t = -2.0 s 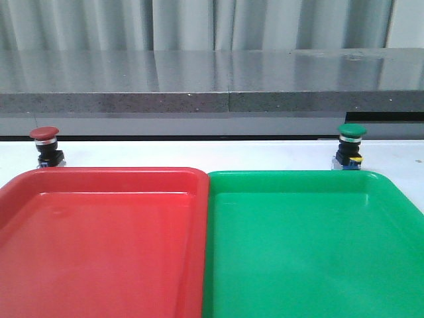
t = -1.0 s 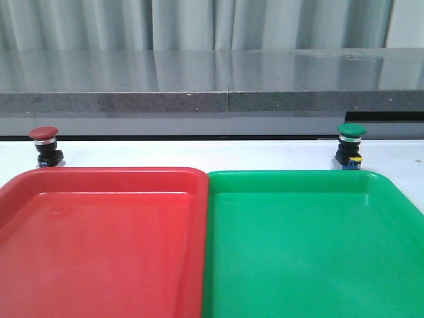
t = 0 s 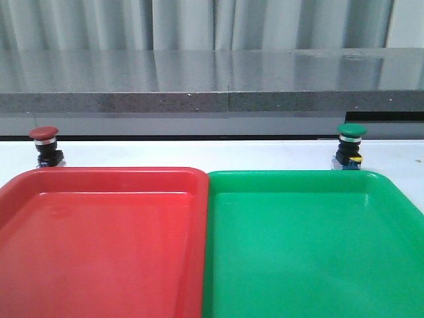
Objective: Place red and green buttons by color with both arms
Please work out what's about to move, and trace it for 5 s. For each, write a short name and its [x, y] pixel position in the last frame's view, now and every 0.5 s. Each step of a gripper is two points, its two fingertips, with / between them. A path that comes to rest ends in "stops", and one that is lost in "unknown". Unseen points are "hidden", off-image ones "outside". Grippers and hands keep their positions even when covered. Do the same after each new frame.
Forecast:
red push button: [48, 148] [48, 148] [48, 148] [48, 148] [46, 147] [45, 133] [66, 112] [85, 169] [82, 212] [80, 218] [79, 217]
robot's left gripper: outside outside [4, 109]/[46, 103] [30, 146]/[67, 142] [41, 145]/[63, 143] [43, 136]/[63, 134] [57, 88]/[79, 84] [73, 151]/[100, 149] [73, 205]/[102, 204] [68, 217]/[106, 216] [67, 188]/[108, 186]

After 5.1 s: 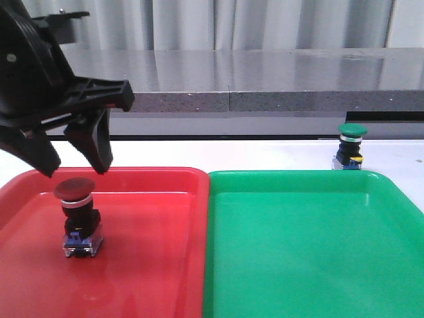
robot's left gripper: [64, 172]/[106, 169] [45, 74]/[51, 73] outside outside outside outside outside stops

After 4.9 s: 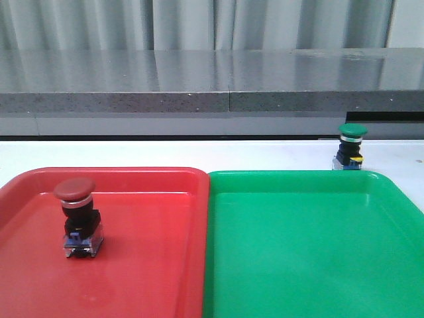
green push button: [349, 148] [349, 148] [349, 148] [349, 147] [350, 139] [351, 131] [319, 91] [276, 136] [274, 189] [281, 200] [281, 200]
robot's right gripper: outside outside [363, 73]/[418, 76] [337, 131]/[385, 132] [339, 141]/[365, 142] [340, 123]/[366, 124] [308, 54]/[335, 57] [246, 132]/[279, 132] [258, 186]/[292, 182] [255, 195]/[300, 188] [260, 126]/[304, 122]

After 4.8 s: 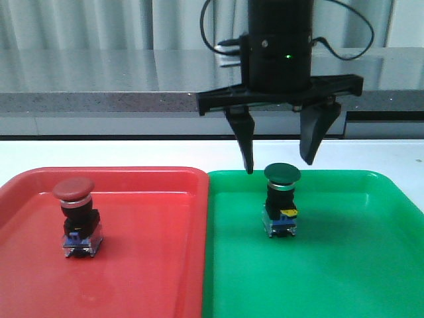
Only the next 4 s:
robot's right gripper: [253, 169]/[300, 164] [313, 37]/[313, 37] outside outside outside outside outside outside outside

